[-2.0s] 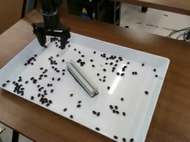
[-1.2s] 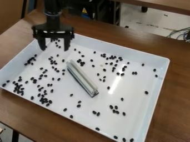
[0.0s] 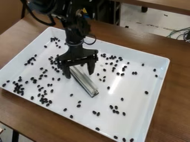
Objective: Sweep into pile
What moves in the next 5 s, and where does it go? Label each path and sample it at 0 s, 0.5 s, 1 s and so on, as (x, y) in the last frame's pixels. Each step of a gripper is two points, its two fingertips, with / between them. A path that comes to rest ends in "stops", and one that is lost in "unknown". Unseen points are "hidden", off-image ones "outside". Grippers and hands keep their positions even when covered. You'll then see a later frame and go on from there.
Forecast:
silver aluminum bar: (82, 78) (80, 78) (75, 74) (67, 69) (48, 60) (79, 71) (112, 86) (138, 93) (132, 87) (106, 73) (67, 62)
black beans: (70, 79) (70, 79) (70, 79) (70, 79) (70, 79) (70, 79) (70, 79) (70, 79) (69, 79) (67, 78) (59, 77)
black robot gripper: (69, 79)/(91, 75) (73, 77)/(85, 76) (69, 72)/(81, 72) (62, 66)/(74, 68) (43, 55)/(55, 58) (76, 65)/(87, 69) (109, 80)/(121, 85) (134, 88)/(147, 93) (127, 82)/(140, 86) (101, 71)/(112, 73) (63, 60)/(74, 62)

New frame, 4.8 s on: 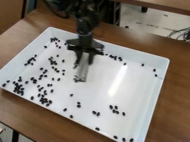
silver aluminum bar: (84, 64) (43, 59) (41, 58) (54, 63) (87, 84) (118, 102) (136, 115) (104, 103) (70, 87) (44, 81) (17, 74)
black beans: (63, 77) (53, 77) (52, 76) (52, 76) (52, 76) (52, 76) (52, 76) (49, 76) (47, 74) (44, 74) (41, 74)
black robot gripper: (78, 63)/(90, 65) (40, 56)/(51, 59) (38, 54)/(49, 58) (51, 57)/(62, 62) (83, 77)/(96, 82) (113, 95)/(127, 100) (131, 109)/(145, 114) (102, 96)/(114, 102) (69, 79)/(79, 86) (43, 73)/(54, 79) (17, 68)/(28, 73)

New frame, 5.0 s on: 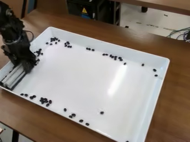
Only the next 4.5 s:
silver aluminum bar: (17, 74) (37, 74) (81, 76) (120, 82) (136, 85) (127, 79) (109, 70) (105, 69) (66, 62) (47, 59)
black beans: (41, 74) (41, 74) (41, 74) (41, 74) (41, 74) (41, 74) (41, 74) (40, 74) (36, 73) (34, 73)
black robot gripper: (17, 68)/(28, 73) (37, 68)/(47, 73) (78, 70)/(89, 75) (117, 77)/(128, 83) (132, 81)/(144, 86) (123, 74)/(134, 78) (104, 66)/(115, 70) (101, 65)/(113, 69) (60, 59)/(73, 62) (39, 58)/(56, 59)

